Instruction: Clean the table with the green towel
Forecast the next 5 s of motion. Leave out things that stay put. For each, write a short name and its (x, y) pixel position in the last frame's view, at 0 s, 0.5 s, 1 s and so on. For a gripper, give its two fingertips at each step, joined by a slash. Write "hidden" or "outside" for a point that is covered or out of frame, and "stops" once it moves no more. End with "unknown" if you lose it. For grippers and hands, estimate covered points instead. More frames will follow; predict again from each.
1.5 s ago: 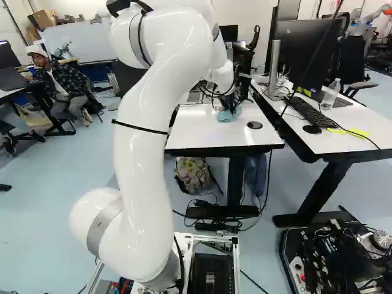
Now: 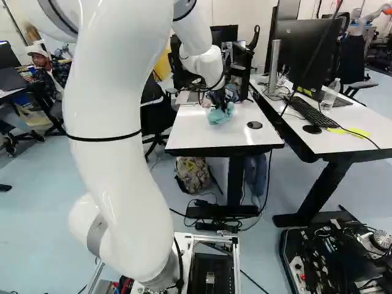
green towel: (221, 115) (218, 116) (221, 117) (230, 117) (240, 116) (249, 117) (251, 122) stops
robot's right gripper: (222, 116)/(225, 117) (218, 119)/(221, 120) (223, 118)/(226, 120) (232, 118)/(236, 119) (242, 118)/(245, 119) (251, 118)/(255, 119) (248, 115)/(261, 121) (244, 112)/(266, 122) (243, 112)/(265, 122) (238, 112)/(261, 122) (230, 113)/(252, 121)

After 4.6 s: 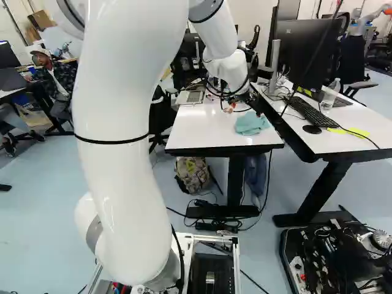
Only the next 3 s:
robot's right gripper: (237, 112)/(259, 122) (228, 114)/(250, 121) (214, 116)/(237, 122) (197, 121)/(221, 125) (184, 127)/(209, 129) (174, 132)/(201, 132) (170, 134)/(197, 134)

